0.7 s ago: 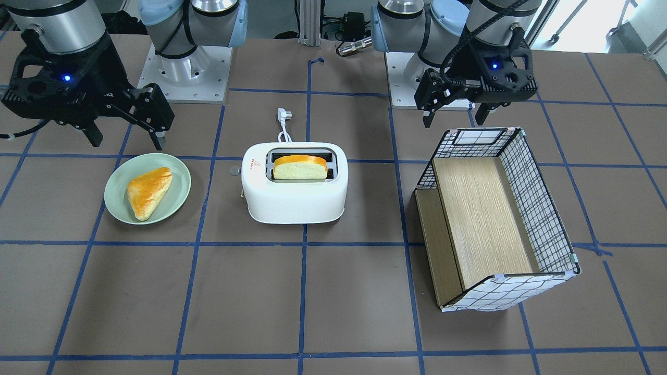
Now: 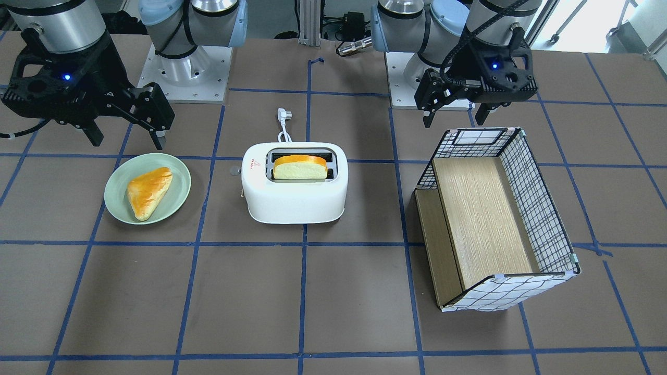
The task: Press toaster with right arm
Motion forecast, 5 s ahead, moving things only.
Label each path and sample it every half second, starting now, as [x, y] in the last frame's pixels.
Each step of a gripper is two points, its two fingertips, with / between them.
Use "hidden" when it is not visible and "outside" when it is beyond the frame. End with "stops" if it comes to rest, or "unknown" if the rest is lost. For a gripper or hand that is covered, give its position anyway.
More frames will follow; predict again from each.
left gripper: [97, 145]/[159, 148] [139, 144]/[181, 145] [182, 144]/[202, 141] [221, 144]/[223, 139] [228, 150]/[229, 145] [235, 156]/[236, 151] [237, 163]/[238, 158] [237, 170]/[239, 165] [228, 172]/[229, 168] [213, 172]/[215, 168] [199, 173]/[201, 169]

